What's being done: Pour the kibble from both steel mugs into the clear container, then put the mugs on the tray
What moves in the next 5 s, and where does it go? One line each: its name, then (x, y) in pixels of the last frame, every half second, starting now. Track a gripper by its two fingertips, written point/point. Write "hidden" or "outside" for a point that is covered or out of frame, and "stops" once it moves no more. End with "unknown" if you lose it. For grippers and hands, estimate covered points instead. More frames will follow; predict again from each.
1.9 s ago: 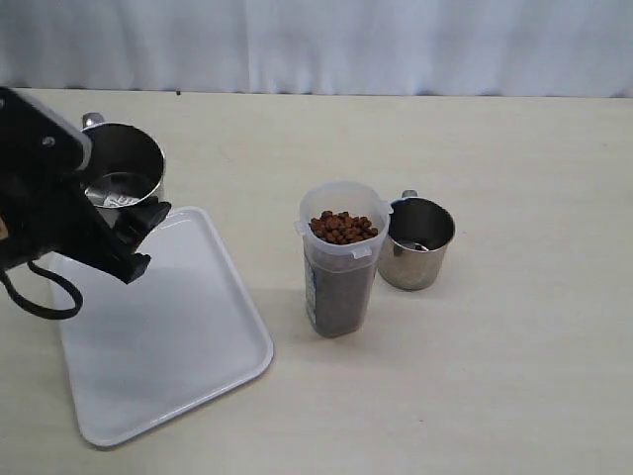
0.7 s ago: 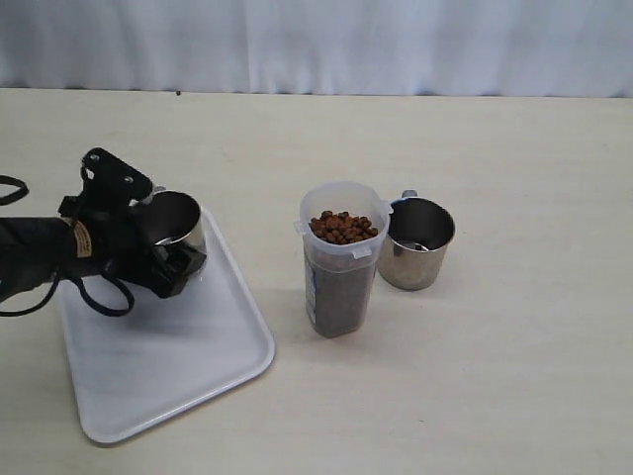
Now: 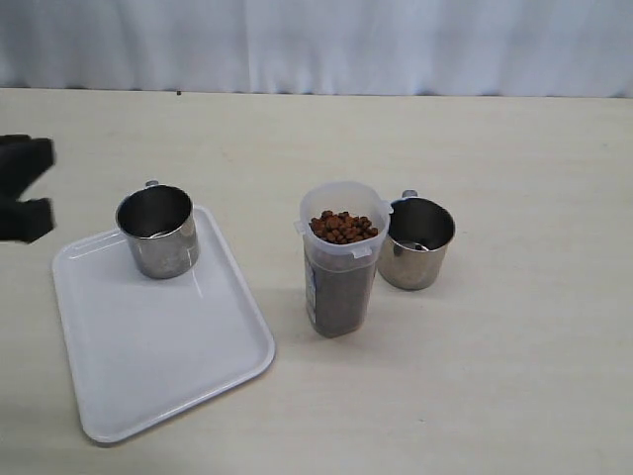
steel mug: (415, 242) (415, 242) (415, 242) (415, 242) (415, 242) (415, 242) (415, 242) (415, 242) (415, 242) (417, 239) (484, 172)
robot's left gripper: (25, 152)/(35, 155) outside outside outside outside outside stops
robot's right gripper: outside outside outside outside outside outside outside (488, 277)/(550, 248) (408, 263)/(453, 231) (385, 242)/(425, 209) (439, 204)/(487, 177)

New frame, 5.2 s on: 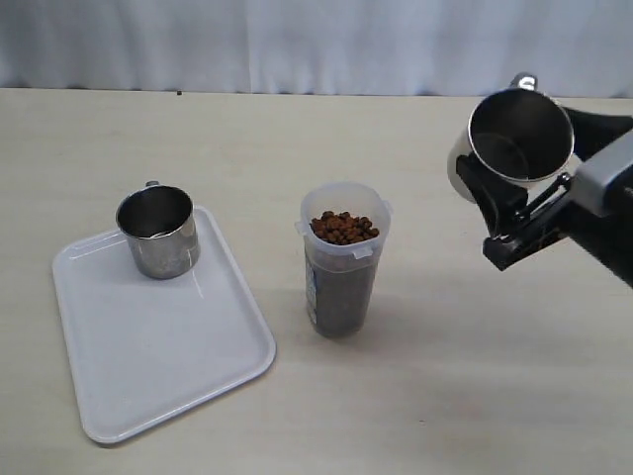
steel mug: (510, 145) (301, 200) (40, 306) (93, 315) (102, 321) (107, 332) (113, 339) stops
robot's right gripper: (461, 155)/(521, 115) (251, 266)/(294, 162) (8, 334)/(70, 273) (56, 335)/(116, 288) (69, 342)/(128, 299) (66, 350)/(124, 308) (60, 354)/(124, 302) outside/(73, 234) (183, 233)/(189, 227) (424, 298)/(427, 290) outside

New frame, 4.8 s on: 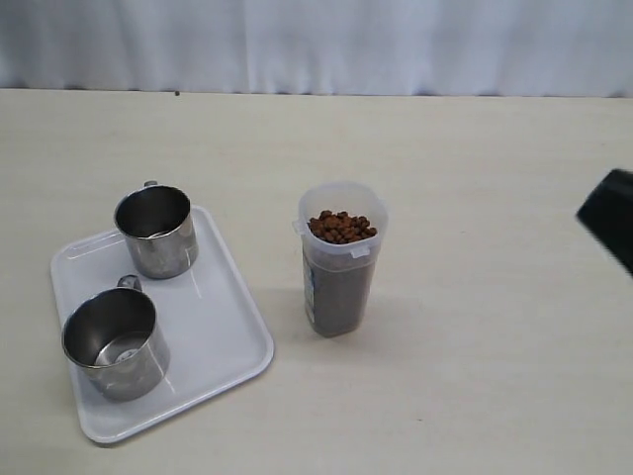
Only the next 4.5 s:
robot's right gripper: (578, 200)/(582, 195) outside outside outside outside stops

